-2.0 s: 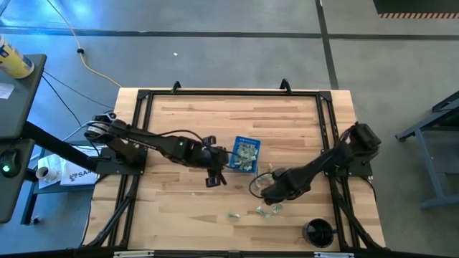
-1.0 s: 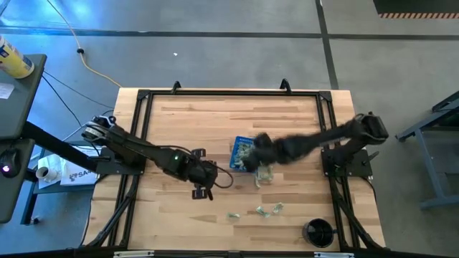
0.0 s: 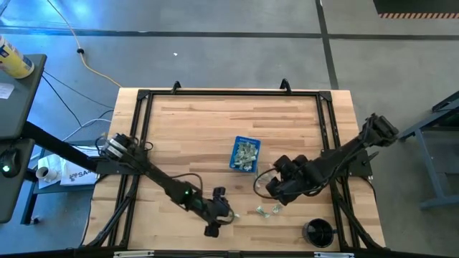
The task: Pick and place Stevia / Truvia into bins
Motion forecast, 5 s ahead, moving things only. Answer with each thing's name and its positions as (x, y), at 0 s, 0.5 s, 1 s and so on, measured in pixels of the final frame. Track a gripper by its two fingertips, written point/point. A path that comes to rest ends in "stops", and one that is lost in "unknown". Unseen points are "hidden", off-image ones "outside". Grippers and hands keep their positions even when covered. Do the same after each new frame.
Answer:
green and white sweetener packet: (233, 216) (233, 216) hidden (244, 151) (244, 152) (244, 152) (244, 153) (244, 153) hidden hidden hidden
robot's left gripper: (233, 211)/(230, 225) (231, 207)/(231, 209) (239, 149)/(239, 152) (238, 156)/(237, 168) (219, 166)/(220, 178) (215, 171)/(216, 182) (215, 169)/(216, 180) (212, 169)/(214, 179) (199, 168)/(202, 177) (200, 157)/(203, 165) (229, 171)/(227, 181)
robot's right gripper: (273, 178)/(283, 169) (272, 171)/(282, 162) (283, 155)/(295, 146) (277, 194)/(281, 180) (276, 208)/(275, 194) (275, 217)/(274, 205) (278, 218)/(276, 206) (276, 216)/(275, 206) (270, 197)/(270, 196) (244, 153)/(245, 150) (275, 162)/(278, 152)

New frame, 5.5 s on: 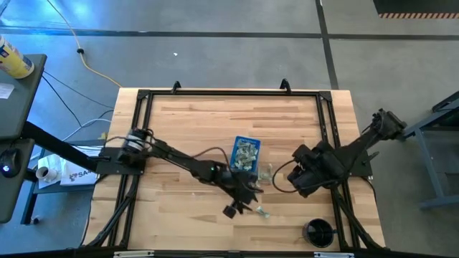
green and white sweetener packet: (263, 212) (263, 212) (262, 211) hidden hidden (247, 151) (247, 151) (247, 151) hidden hidden hidden
green and white sweetener packet: (270, 171) (270, 171) (270, 171) (270, 171) (270, 171) hidden hidden hidden hidden (249, 156) hidden
robot's left gripper: (258, 201)/(253, 210) (267, 211)/(261, 220) (257, 207)/(256, 209) (245, 171)/(244, 173) (237, 148)/(237, 154) (223, 150)/(222, 160) (202, 146)/(205, 156) (202, 144)/(204, 153) (191, 148)/(195, 156) (212, 172)/(213, 181) (251, 190)/(246, 199)
robot's right gripper: (298, 164)/(306, 155) (297, 165)/(306, 156) (298, 165)/(306, 156) (296, 162)/(304, 153) (284, 170)/(292, 161) (272, 168)/(281, 162) (266, 170)/(276, 166) (272, 171)/(276, 170) (252, 151)/(253, 151) (260, 155)/(269, 147) (286, 179)/(296, 168)

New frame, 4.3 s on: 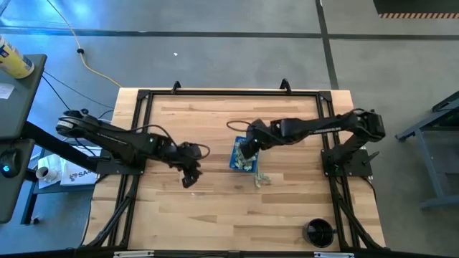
blue sweetener box: (245, 154) (245, 153) (244, 152) (243, 151) (243, 150) (242, 150) (241, 149) stops
green and white sweetener packet: (249, 156) hidden hidden hidden (244, 152) (243, 150) hidden hidden hidden (241, 149) (241, 149)
green and white sweetener packet: (257, 181) hidden hidden hidden hidden hidden hidden hidden hidden (244, 147) (243, 146)
robot's left gripper: (200, 165)/(203, 173) (237, 185)/(234, 195) (260, 188)/(254, 195) (260, 178)/(256, 184) (259, 181)/(255, 185) (263, 173)/(261, 175) (261, 172)/(256, 181) (259, 175)/(256, 181) (252, 177)/(251, 178) (243, 140)/(243, 143) (236, 144)/(236, 150)
robot's right gripper: (248, 148)/(253, 144) (280, 173)/(290, 163) (290, 183)/(301, 173) (288, 180)/(299, 170) (286, 176)/(298, 167) (286, 175)/(298, 166) (286, 175)/(297, 166) (286, 174)/(297, 165) (286, 175)/(297, 165) (285, 177)/(295, 166) (273, 181)/(279, 168)

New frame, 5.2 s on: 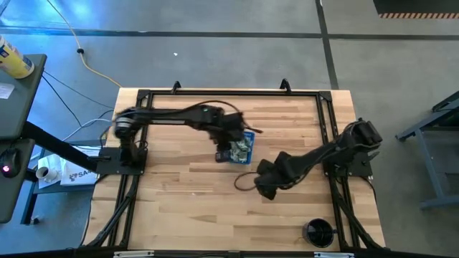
robot's left gripper: (231, 144)/(231, 149) (211, 149)/(213, 154) (211, 149)/(213, 153) (208, 149)/(209, 154) (208, 152)/(209, 157) (249, 164)/(248, 170) (263, 169)/(260, 177) (263, 165)/(258, 174) (258, 169)/(258, 170) (255, 159)/(255, 160) (233, 148)/(233, 151)
robot's right gripper: (268, 181)/(275, 169) (264, 180)/(273, 171) (268, 175)/(274, 171) (261, 163)/(262, 163) (244, 138)/(250, 133) (287, 159)/(298, 150) (293, 162)/(304, 154) (293, 160)/(304, 152) (295, 159)/(306, 150) (297, 159)/(307, 151) (299, 162)/(309, 153)

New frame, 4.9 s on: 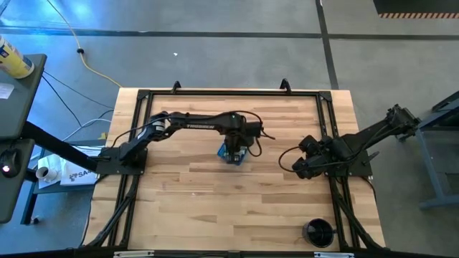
robot's left gripper: (233, 148)/(233, 150) (240, 148)/(240, 153) (256, 157)/(256, 163) (216, 148)/(216, 153) (191, 153)/(190, 157) (186, 150)/(185, 155) stops
robot's right gripper: (299, 160)/(308, 152) (285, 171)/(291, 162) (301, 165)/(295, 155) (306, 155)/(301, 144) (302, 156)/(299, 145) (301, 158)/(298, 146) (292, 155)/(290, 145) (288, 147)/(288, 138) (287, 158)/(287, 144) stops

